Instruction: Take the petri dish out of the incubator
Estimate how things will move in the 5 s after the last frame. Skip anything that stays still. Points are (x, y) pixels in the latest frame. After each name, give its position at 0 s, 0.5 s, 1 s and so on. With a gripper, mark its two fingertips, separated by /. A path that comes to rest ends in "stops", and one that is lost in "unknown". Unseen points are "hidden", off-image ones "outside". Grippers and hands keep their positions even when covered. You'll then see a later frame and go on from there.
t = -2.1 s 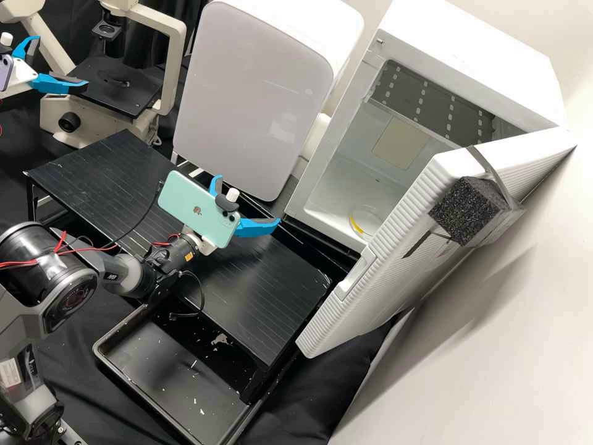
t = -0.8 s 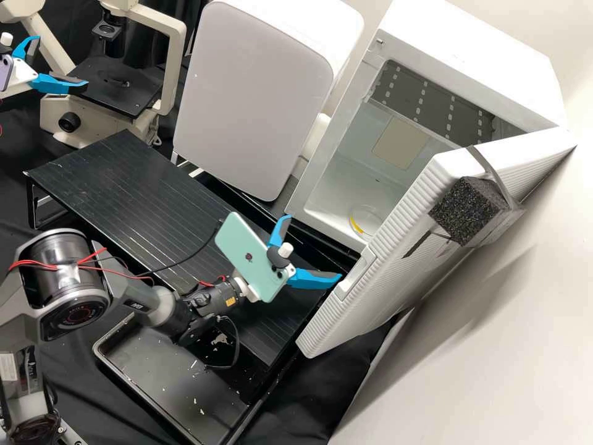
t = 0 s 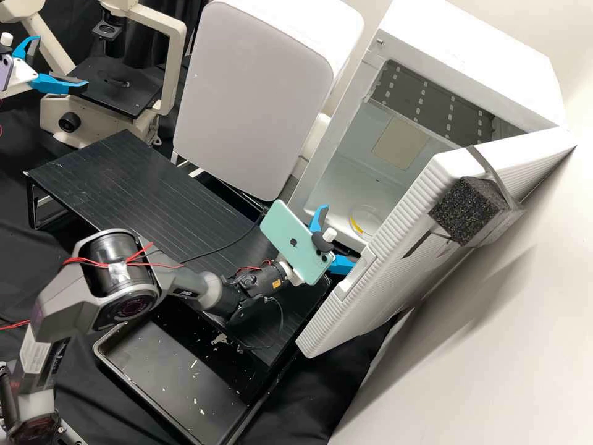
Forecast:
right gripper: (327, 205)/(373, 265) (340, 205)/(383, 261) (342, 204)/(384, 258) (344, 203)/(386, 255) (344, 201)/(387, 251) (343, 197)/(387, 247) (342, 192)/(387, 243) (343, 190)/(388, 241) (344, 189)/(389, 240) (346, 189)/(390, 239) (350, 192)/(386, 234)

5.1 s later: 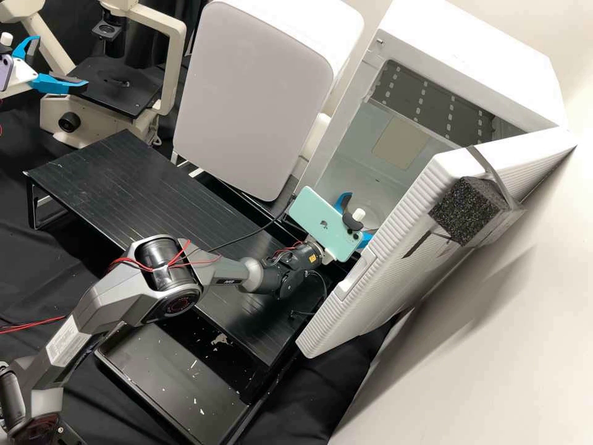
clear petri dish with yellow tape: (366, 219) (358, 220) (349, 222) (319, 214) (272, 216) (213, 215) (173, 212) (176, 217) (194, 224) stops
right gripper: (351, 193)/(385, 233) (343, 195)/(379, 235) (336, 197)/(372, 237) (304, 189)/(343, 229) (256, 191)/(298, 229) (193, 192)/(241, 222) (150, 192)/(203, 213) (152, 198)/(205, 218) (172, 205)/(222, 228) (170, 207)/(225, 233) (167, 189)/(236, 232)

